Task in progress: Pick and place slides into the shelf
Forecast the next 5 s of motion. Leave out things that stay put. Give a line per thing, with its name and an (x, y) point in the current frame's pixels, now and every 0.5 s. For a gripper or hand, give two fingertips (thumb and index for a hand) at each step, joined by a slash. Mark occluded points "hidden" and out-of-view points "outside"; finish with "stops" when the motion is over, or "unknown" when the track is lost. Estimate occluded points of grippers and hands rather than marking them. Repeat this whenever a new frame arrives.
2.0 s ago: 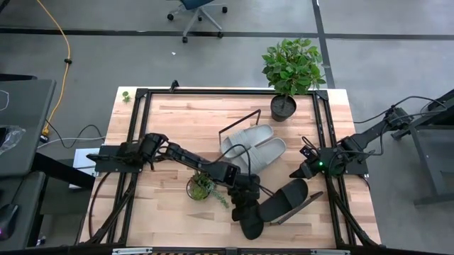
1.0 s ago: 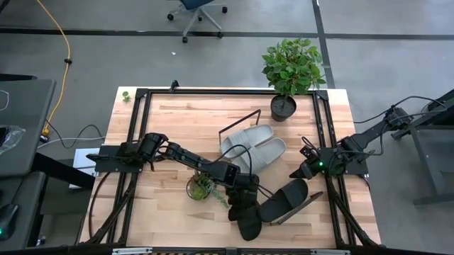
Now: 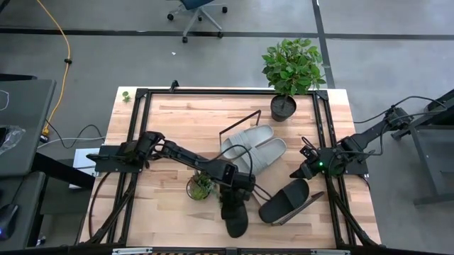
black slide sandal: (233, 210) (234, 202) (236, 194) (239, 180) (246, 154) (259, 125) (268, 115) (273, 111) (276, 114) stops
robot's left gripper: (232, 216)/(232, 217) (234, 215)/(234, 215) (231, 208)/(231, 208) (235, 193)/(235, 193) (249, 166)/(249, 167) (262, 141)/(262, 141) (275, 124)/(275, 124) (277, 123)/(277, 123) (281, 129)/(281, 129) (282, 131)/(283, 131) (280, 130)/(280, 134)
robot's right gripper: (290, 176)/(291, 176) (290, 177)/(291, 176) (290, 177)/(291, 176) (288, 176)/(288, 175) (288, 151)/(287, 150) (302, 136)/(300, 133) (306, 128)/(302, 122) (302, 130)/(300, 123) (300, 131)/(297, 124) (299, 128)/(299, 125) (299, 126)/(299, 126)

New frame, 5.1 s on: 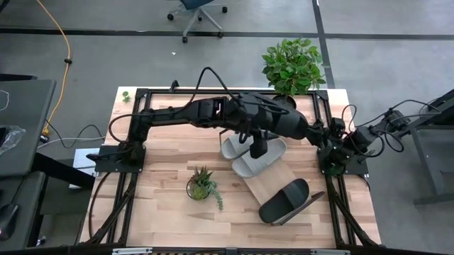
black slide sandal: (277, 116) (286, 119) (295, 123) (301, 129) (299, 145) (297, 155) (289, 149) (289, 167) (282, 170) (288, 164) (284, 172)
robot's left gripper: (278, 131)/(279, 136) (262, 125)/(262, 133) (228, 96)/(228, 104) (208, 96)/(208, 104) (199, 98)/(200, 106) (195, 106)/(195, 114) stops
robot's right gripper: (299, 126)/(299, 126) (306, 121)/(307, 121) (319, 117)/(319, 117) (325, 125)/(325, 125) (319, 137)/(319, 137) (318, 146)/(318, 146) (312, 141)/(312, 141) (311, 153)/(311, 153) (300, 152)/(300, 152) (308, 149)/(308, 149) (301, 158)/(301, 158)

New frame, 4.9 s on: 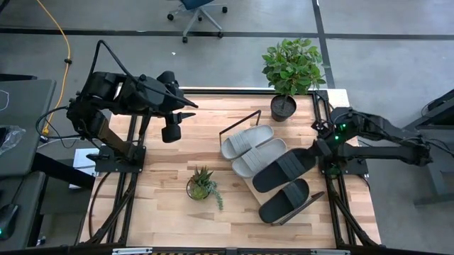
black slide sandal: (284, 170) (284, 174) (282, 174) (280, 176) (278, 177) (276, 178) (275, 179) stops
robot's right gripper: (302, 156)/(302, 156) (301, 161)/(301, 161) (298, 163)/(298, 163) (296, 164)/(296, 164) (295, 163)/(295, 163) (292, 166)/(292, 166) (290, 167)/(290, 167) (289, 168)/(289, 168) (286, 166)/(286, 166) (287, 167)/(288, 167) (285, 165)/(289, 163)

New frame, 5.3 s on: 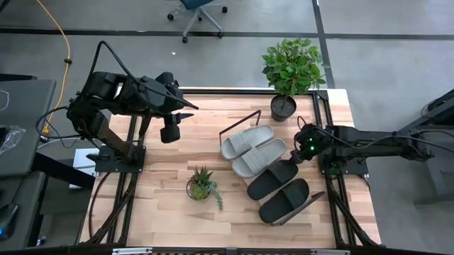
robot's left gripper: (192, 107)/(193, 115) (192, 108)/(193, 116) (191, 121)/(190, 129) (158, 113)/(158, 115) (134, 91)/(134, 91) (158, 108)/(158, 108) (165, 124)/(165, 124) (168, 135)/(168, 135) (171, 133)/(171, 133) (175, 135)/(175, 135) (180, 145)/(180, 145)
robot's right gripper: (288, 163)/(292, 161) (288, 151)/(291, 149) (309, 133)/(305, 127) (327, 118)/(326, 117) (341, 108)/(341, 108) (308, 117)/(308, 117) (301, 121)/(301, 121) stops

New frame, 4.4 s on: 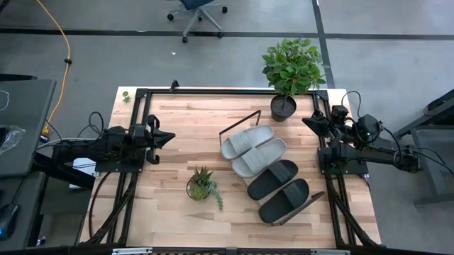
robot's left gripper: (176, 136)/(176, 136) (179, 142)/(179, 142) (180, 146)/(180, 146) stops
robot's right gripper: (301, 120)/(301, 120) (302, 121)/(302, 121) (321, 117)/(321, 117) (300, 124)/(300, 124) (297, 130)/(297, 130) (289, 134)/(289, 134) (292, 140)/(292, 140) (285, 136)/(285, 136) stops

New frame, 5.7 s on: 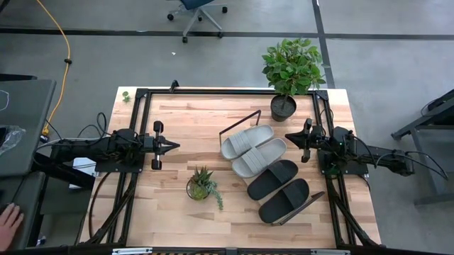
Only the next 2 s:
human hand: (0, 219)/(12, 204) (0, 220)/(9, 206) (0, 222)/(5, 209) stops

